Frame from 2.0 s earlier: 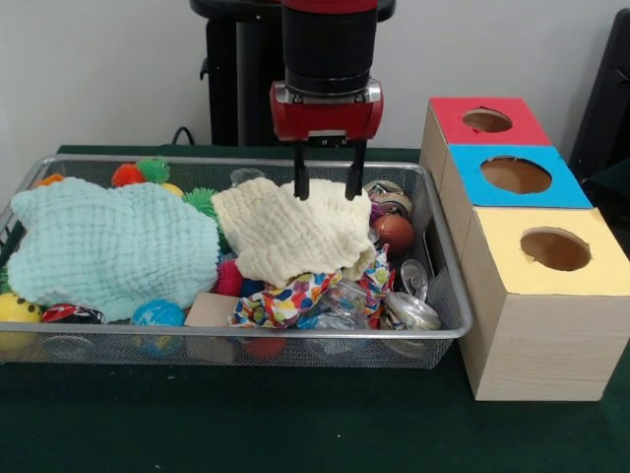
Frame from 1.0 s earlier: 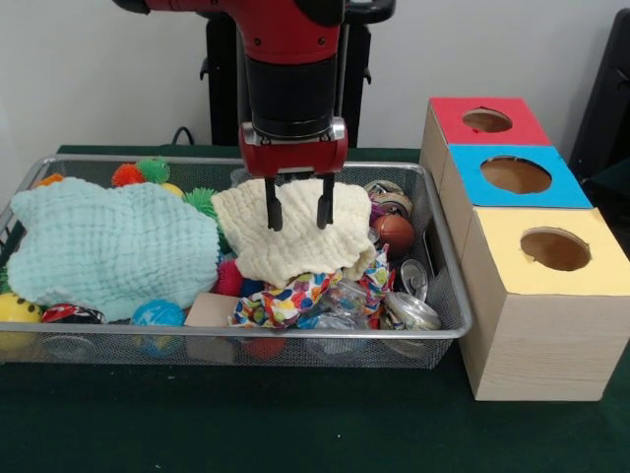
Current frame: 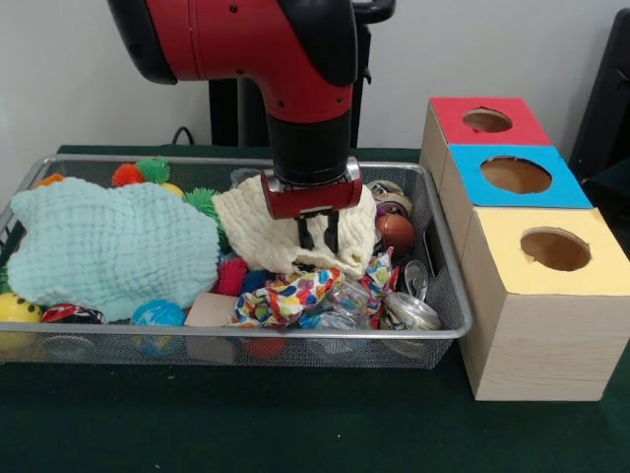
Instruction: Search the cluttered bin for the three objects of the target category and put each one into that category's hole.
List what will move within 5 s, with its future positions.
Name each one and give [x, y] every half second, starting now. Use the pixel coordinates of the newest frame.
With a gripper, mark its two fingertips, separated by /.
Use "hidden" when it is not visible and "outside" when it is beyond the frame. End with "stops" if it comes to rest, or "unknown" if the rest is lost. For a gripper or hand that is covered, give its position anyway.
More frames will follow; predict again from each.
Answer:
cream cloth: [298, 224] [304, 226] [317, 196] [349, 113] [378, 52] [388, 45] [402, 44] [400, 44] [378, 46] [367, 47] [367, 47]
blue spiky ball: hidden hidden hidden [380, 122] [409, 50] [419, 39] [435, 36] [433, 35] [410, 38] [400, 39] [400, 39]
white baseball: hidden hidden hidden [303, 232] [321, 263] stops
gripper: [324, 256]/[309, 259] [326, 256]/[326, 256] [334, 186]/[334, 186] [367, 69]/[367, 69] outside outside outside outside outside stops

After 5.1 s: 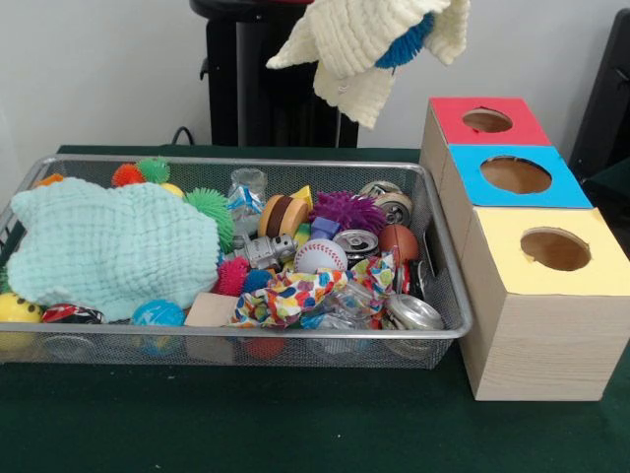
cream cloth: [367, 47] [367, 47] [374, 190] [372, 202] stops
blue spiky ball: [400, 39] [400, 39] [391, 215] [379, 225] stops
white baseball: [321, 263] [321, 263] [308, 261] [298, 254] [292, 255] stops
gripper: outside outside outside outside outside outside [232, 25]/[190, 25] [171, 74]/[129, 72] [99, 132]/[55, 130] [70, 218]/[25, 220] [90, 259]/[47, 263]

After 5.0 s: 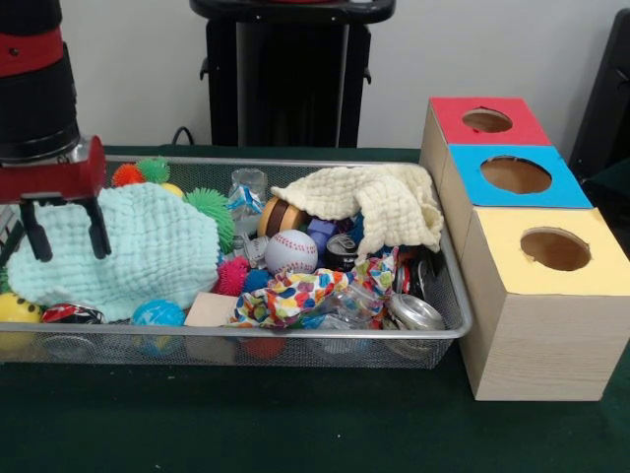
gripper: [92, 260]/[48, 264] [111, 271]/[69, 276] [117, 277]/[76, 283] [121, 285]/[81, 291] [135, 299]/[96, 305] [137, 301]/[99, 308] [124, 286]/[85, 292] [83, 248]/[43, 252] [47, 212]/[9, 214] [60, 211]/[23, 214] [81, 234]/[44, 238]

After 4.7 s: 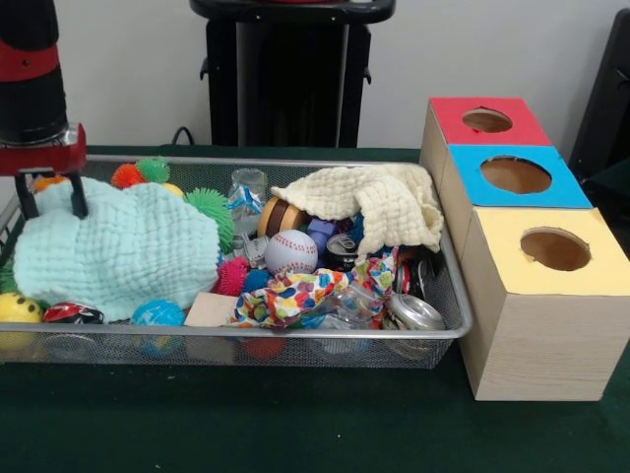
mint green cloth: [117, 248] [121, 249] [125, 249] [133, 245] [166, 199] [226, 153] [273, 135] [300, 133] [311, 140] [319, 141] [326, 141]
gripper: [69, 219]/[33, 222] [84, 240]/[48, 244] [74, 249]/[64, 250] [92, 235]/[92, 235] [157, 135]/[157, 135] [225, 70]/[225, 70] [282, 56]/[282, 56] [300, 55]/[300, 55] [311, 66]/[311, 66] [324, 69]/[324, 69] [335, 70]/[335, 70]

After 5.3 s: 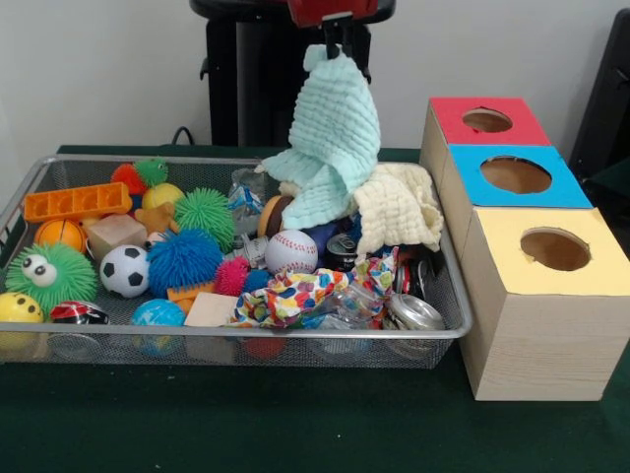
mint green cloth: [328, 141] [331, 169] stops
gripper: [339, 71]/[339, 71] [352, 74]/[320, 80] [354, 76]/[322, 81] [348, 89]/[313, 94] [360, 121]/[322, 127] [372, 158]/[332, 164] [334, 184]/[291, 189] [264, 192]/[219, 195] [233, 212]/[188, 214] [238, 225]/[195, 228] [264, 234]/[223, 238]

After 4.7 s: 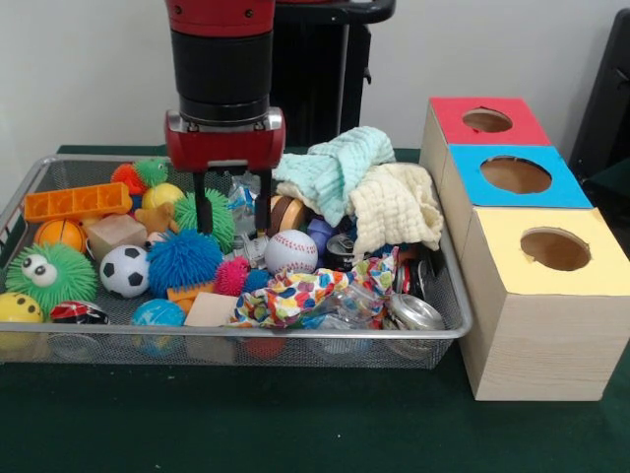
gripper: [250, 230]/[208, 233] [271, 237]/[231, 241] [277, 246]/[239, 251] [282, 253]/[245, 259] [278, 258]/[241, 264] [230, 252]/[191, 255] [216, 249]/[176, 252] [249, 261]/[209, 265] [267, 271]/[228, 276] [274, 278]/[238, 283] [275, 278]/[239, 284]

